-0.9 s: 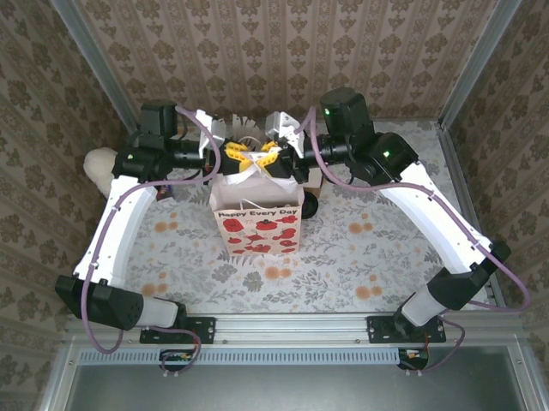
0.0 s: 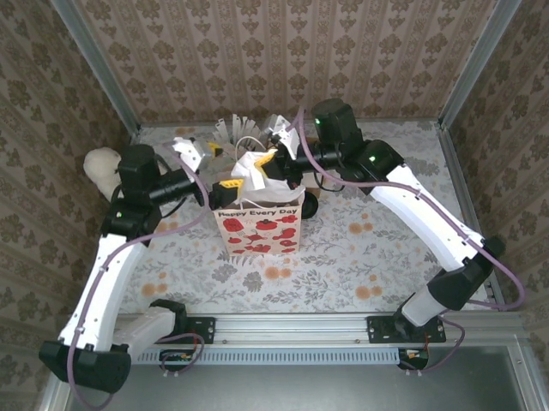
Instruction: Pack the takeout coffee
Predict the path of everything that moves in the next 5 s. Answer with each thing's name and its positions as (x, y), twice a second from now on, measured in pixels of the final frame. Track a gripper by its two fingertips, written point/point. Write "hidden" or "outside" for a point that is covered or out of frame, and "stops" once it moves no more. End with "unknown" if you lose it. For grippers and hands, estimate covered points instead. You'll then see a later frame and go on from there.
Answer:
white paper napkin: (262, 180) (246, 183) (243, 187) (245, 191) (247, 194) (244, 196) (242, 199) (238, 199) (239, 202) (239, 205) (239, 208)
robot's left gripper: (222, 151)/(242, 180) (163, 163)/(195, 155) (156, 189)/(187, 174) (155, 220)/(184, 203) (169, 225)/(194, 206) (181, 225)/(203, 205) (184, 227)/(206, 207) (188, 225)/(210, 204) (197, 218)/(218, 199) (200, 221)/(222, 202) (192, 219)/(215, 201)
robot's right gripper: (257, 166)/(257, 165) (239, 167)/(240, 167) (231, 175)/(232, 174) (234, 180)/(235, 179) (236, 186)/(237, 185) (229, 198)/(229, 197) (232, 202)/(242, 192) (242, 200)/(243, 199) (236, 207)/(236, 207) (238, 212)/(239, 210) (236, 211)/(243, 194)

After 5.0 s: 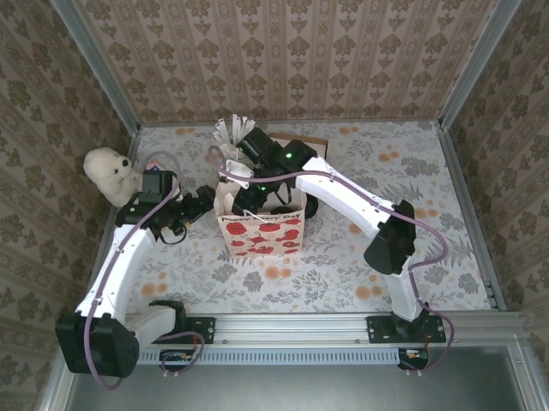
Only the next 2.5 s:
robot's left gripper: (192, 219)/(215, 201) (200, 216)/(222, 198) (187, 215)/(211, 197) (145, 208)/(173, 195) (168, 197)/(197, 196) (167, 197)/(196, 197)
robot's right gripper: (236, 212)/(243, 195) (246, 171)/(271, 144) (340, 144)/(377, 143) (411, 190)/(442, 206) (387, 200)/(417, 209) (378, 187)/(407, 192)

